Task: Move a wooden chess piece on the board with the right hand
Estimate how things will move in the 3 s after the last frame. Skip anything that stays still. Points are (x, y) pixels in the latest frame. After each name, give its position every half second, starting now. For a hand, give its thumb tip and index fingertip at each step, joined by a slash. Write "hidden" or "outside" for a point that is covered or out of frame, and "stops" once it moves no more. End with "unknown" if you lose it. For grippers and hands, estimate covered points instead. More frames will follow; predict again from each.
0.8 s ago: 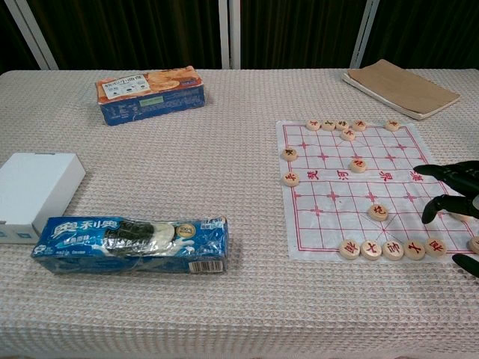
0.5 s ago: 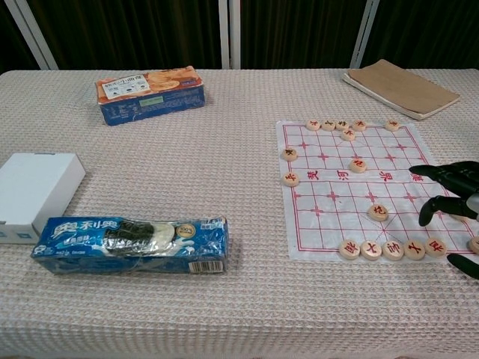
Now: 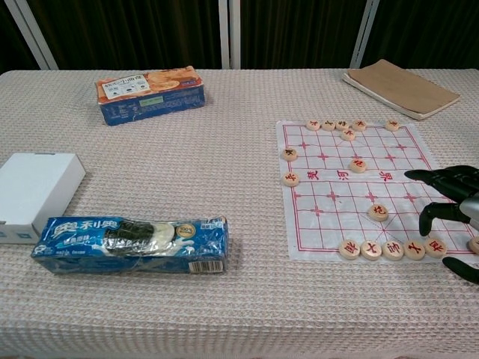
wooden chess piece with red character: (436, 248) (439, 243) (455, 218) (465, 203) stops
black robot right hand: (444, 260)/(424, 234) (445, 255)/(430, 232) (460, 229)/(448, 208) (470, 213)/(458, 193) (472, 212)/(458, 191) (476, 211)/(457, 187) outside

